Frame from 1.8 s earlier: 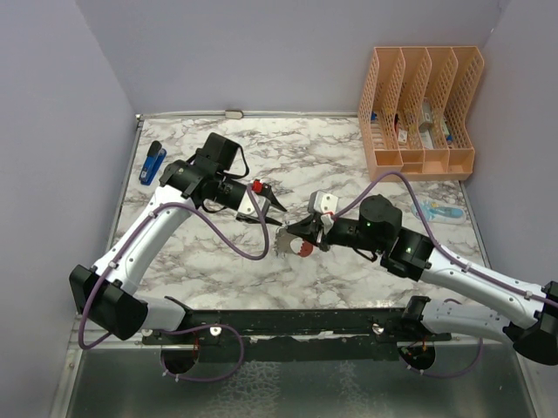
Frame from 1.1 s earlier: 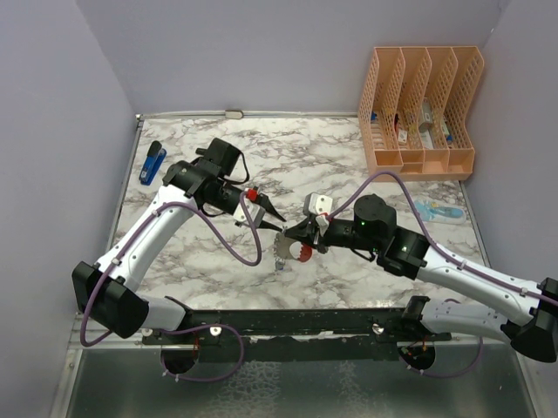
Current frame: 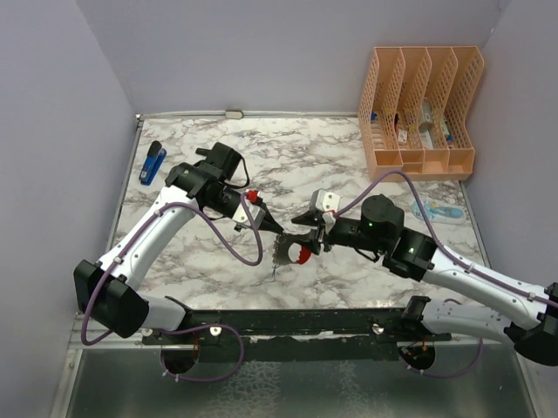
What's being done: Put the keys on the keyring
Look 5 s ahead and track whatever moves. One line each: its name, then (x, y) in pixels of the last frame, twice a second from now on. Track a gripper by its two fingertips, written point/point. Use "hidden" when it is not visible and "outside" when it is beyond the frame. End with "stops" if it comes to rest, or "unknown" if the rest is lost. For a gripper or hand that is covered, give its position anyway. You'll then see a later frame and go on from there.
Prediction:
metal keyring holder with red handle: (291, 250) (294, 242) (281, 240) (264, 239) (267, 240) (273, 237) (285, 247) (288, 244) (292, 243) stops
key with blue tag: (274, 273) (279, 263) hidden hidden hidden (260, 250) (278, 271) (286, 263) (288, 265) (289, 273) (283, 267)
robot's left gripper: (284, 232)/(284, 232) (286, 224)/(286, 224) (283, 217)/(282, 217) (247, 220)/(247, 220) (238, 207)/(238, 208) (265, 220)/(265, 220) (285, 238)/(285, 238) (282, 237)/(282, 237) (285, 230)/(285, 230) (288, 234)/(288, 234) (290, 235)/(290, 236)
robot's right gripper: (287, 235)/(291, 220) (301, 248)/(310, 227) (297, 241)/(308, 222) (295, 238)/(307, 219) (307, 215)/(320, 199) (306, 198)/(311, 186) (306, 222)/(308, 211) (306, 224)/(309, 211) (298, 222)/(300, 208) (296, 217)/(297, 203) (297, 223)/(297, 209)

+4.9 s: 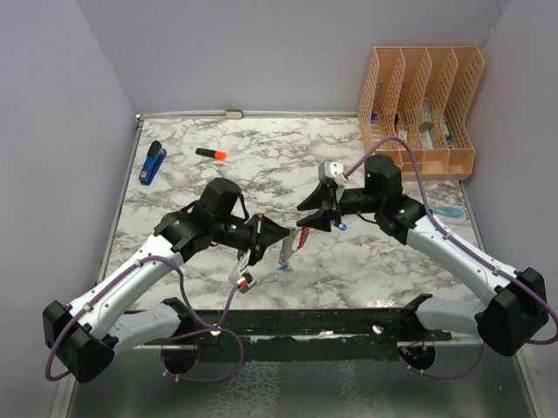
metal keyring holder with red handle: (293, 245) (292, 244) (297, 246) (296, 246) (297, 250) (293, 253) (291, 257) (288, 260) (289, 261) (293, 260) (295, 259)
key with blue tag: (284, 268) (280, 264) (284, 274) (287, 272) hidden (287, 287) (284, 290) (280, 293) (280, 293) (285, 288) (287, 286)
robot's left gripper: (289, 235)/(289, 235) (292, 234)/(292, 234) (292, 234)/(292, 234) (293, 233)/(293, 234) (293, 238)/(293, 238) (294, 239)/(294, 239) (295, 238)/(295, 238) (288, 245)/(288, 245) (287, 250)/(287, 250) stops
robot's right gripper: (297, 222)/(297, 208) (296, 226)/(296, 213) (295, 225)/(295, 217) (296, 226)/(296, 221) (298, 236)/(296, 214) (295, 229)/(294, 221) (297, 236)/(297, 221) (303, 235)/(305, 220) (301, 239)/(300, 225) (297, 245)/(284, 229) (291, 244)/(279, 232)

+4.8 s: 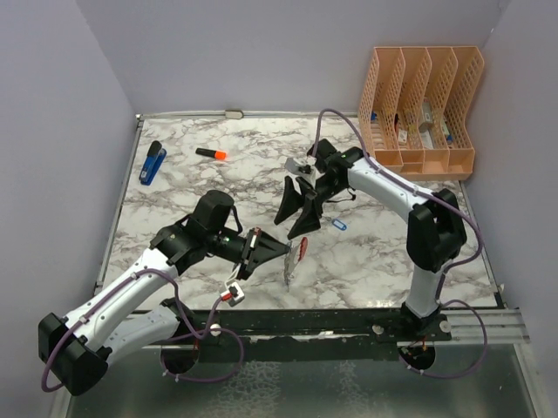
metal keyring holder with red handle: (296, 259) (294, 261) (291, 263) (297, 267) (300, 274) (301, 274) (300, 274) (299, 274) (295, 276) stops
key with blue tag: (288, 285) (285, 287) (283, 289) (287, 292) (287, 295) (288, 293) (289, 290) (288, 288) (286, 288) (282, 296) (283, 297)
robot's left gripper: (290, 252)/(289, 252) (290, 251)/(289, 251) (288, 253)/(288, 254) (291, 260)/(291, 260) (294, 269)/(294, 269) (295, 266)/(295, 266) stops
robot's right gripper: (287, 236)/(275, 223) (294, 245)/(282, 233) (296, 230)/(290, 213) (302, 242)/(296, 225) (306, 257)/(299, 239) (301, 257)/(294, 240) (297, 258)/(291, 242) (297, 264)/(290, 249) (296, 264)/(291, 254) (294, 262)/(292, 258) (303, 272)/(294, 253)

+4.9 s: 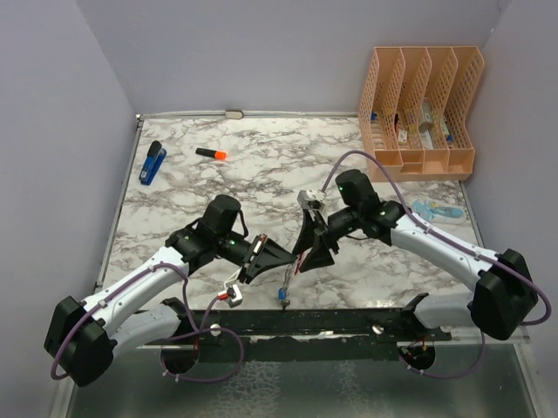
metal keyring holder with red handle: (292, 273) (296, 274) (297, 274) (298, 273) (297, 272) (299, 267) (303, 253) (313, 223) (322, 208) (321, 209) (318, 214)
key with blue tag: (282, 296) (284, 299) (284, 298) (283, 297) (282, 295) (290, 293) (293, 279) (301, 247) (312, 229) (312, 230) (310, 234)
robot's left gripper: (296, 261)/(296, 261) (297, 264)/(297, 264) (299, 263)/(299, 263) (299, 262)/(299, 262) (297, 256)/(297, 256) (293, 247)/(293, 248) (283, 214)/(281, 218) (281, 168)/(280, 172) (293, 170)/(297, 180) (303, 179)/(308, 187) (308, 183)/(312, 191)
robot's right gripper: (300, 269)/(293, 254) (301, 272)/(291, 252) (298, 267)/(289, 249) (299, 271)/(290, 255) (294, 263)/(293, 260) (291, 255)/(291, 253) (293, 246)/(293, 244) (303, 207)/(304, 205) (315, 189)/(316, 187) (312, 193)/(313, 192) (310, 193)/(312, 192)

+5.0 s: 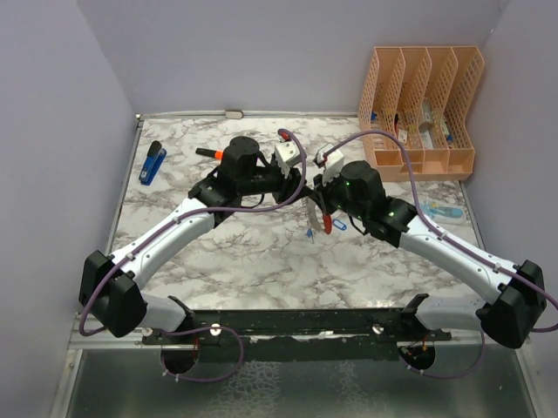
metal keyring holder with red handle: (318, 214) (318, 215) (318, 215) (318, 216) (316, 214) (312, 214) (308, 213) (305, 212) (301, 211) (296, 212) (292, 212)
key with blue tag: (310, 234) (308, 235) (309, 236) (310, 236) (304, 237) (298, 235) (294, 233) (290, 231) (286, 229) (280, 228) (275, 228)
robot's left gripper: (308, 183)/(312, 191) (306, 181)/(310, 188) (306, 182)/(310, 189) (309, 186)/(310, 187) (310, 183)/(310, 183) (313, 180)/(313, 180) (312, 178)/(313, 178) (311, 175)/(312, 175) (307, 174)/(307, 174) (304, 173)/(304, 173) (302, 172)/(302, 172)
robot's right gripper: (310, 193)/(312, 192) (311, 192)/(313, 191) (310, 194)/(312, 193) (310, 196)/(312, 194) (312, 195)/(314, 194) (311, 192)/(313, 192) (312, 193)/(314, 192) (307, 188)/(308, 188) (304, 188)/(306, 187) (301, 187)/(303, 187) (297, 187)/(298, 186)

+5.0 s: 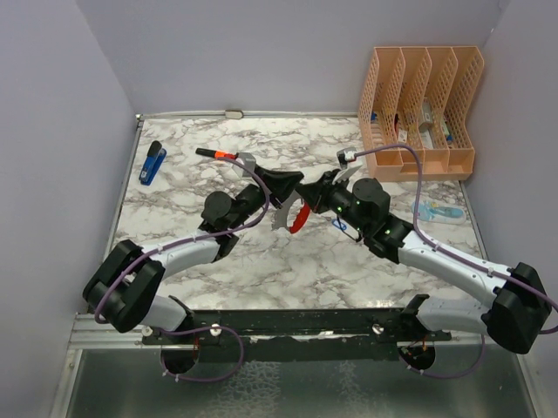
metal keyring holder with red handle: (292, 212) (292, 214) (300, 214) (305, 211) (308, 214) (309, 215) (309, 215) (308, 214) stops
key with blue tag: (275, 228) (276, 232) (288, 238) (290, 234) (295, 235) (296, 235) (296, 234) (295, 234) (293, 236) (291, 238) (290, 240)
robot's left gripper: (302, 172)/(302, 172) (298, 174)/(299, 174) (291, 156)/(297, 162) (291, 170)/(296, 174) (298, 172)/(303, 176) (303, 182)/(308, 186) (305, 185)/(305, 186) (306, 181)/(306, 181) (304, 176)/(304, 177) (305, 170)/(306, 170) (293, 149)/(296, 151)
robot's right gripper: (297, 187)/(299, 186) (297, 189)/(298, 188) (301, 193)/(303, 192) (303, 191)/(305, 190) (305, 194)/(307, 193) (305, 197)/(307, 196) (305, 195)/(307, 194) (305, 194)/(307, 193) (302, 192)/(304, 192) (294, 194)/(295, 194) (299, 194)/(301, 194)

